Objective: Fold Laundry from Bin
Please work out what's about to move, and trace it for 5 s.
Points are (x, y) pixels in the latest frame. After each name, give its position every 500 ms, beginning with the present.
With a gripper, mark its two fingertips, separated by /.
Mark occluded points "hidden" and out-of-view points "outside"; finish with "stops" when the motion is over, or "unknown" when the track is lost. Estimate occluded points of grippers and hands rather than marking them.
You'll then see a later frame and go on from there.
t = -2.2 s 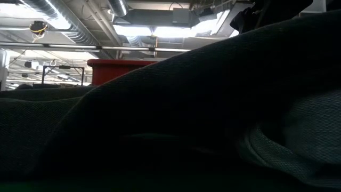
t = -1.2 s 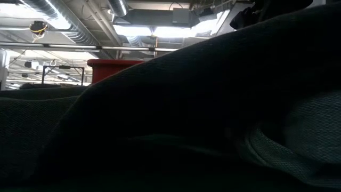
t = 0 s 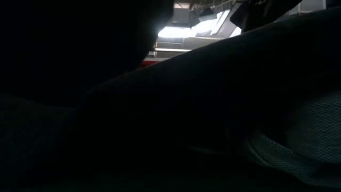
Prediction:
dark denim jeans: (157, 93) (159, 91) (160, 89) (162, 89) (163, 88) (164, 88) stops
right gripper: (245, 51)/(253, 53) (265, 30)/(279, 30) outside outside outside outside outside outside outside outside outside

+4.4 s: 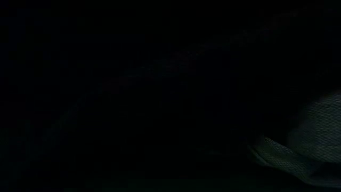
dark denim jeans: (165, 87) (165, 87) (165, 87) (165, 87) (165, 87) (165, 86) (165, 81) (165, 71) (165, 67) stops
folded light blue jeans: (309, 139) (309, 139) (309, 139) (309, 139) (309, 139) (309, 139) (309, 139) (303, 140) (294, 142) (290, 143) (290, 143)

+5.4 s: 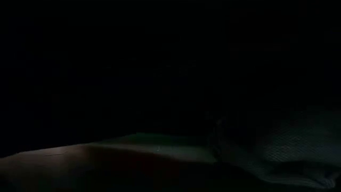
dark denim jeans: (165, 68) (163, 60) (163, 60) (160, 63) (152, 75) stops
folded light blue jeans: (290, 143) (258, 137) (258, 137) (256, 134) stops

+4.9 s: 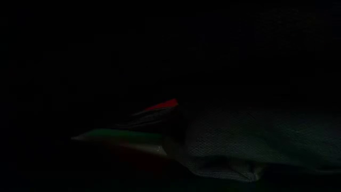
dark denim jeans: (152, 74) (155, 69) (165, 58) (170, 53) (200, 51) (217, 47) (234, 44) (248, 35) (256, 31) stops

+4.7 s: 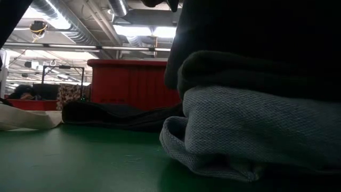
dark denim jeans: (256, 31) (256, 31) (256, 31) (256, 31) (256, 31) (256, 31) (256, 31) (257, 31) (263, 30) (269, 30) (269, 30)

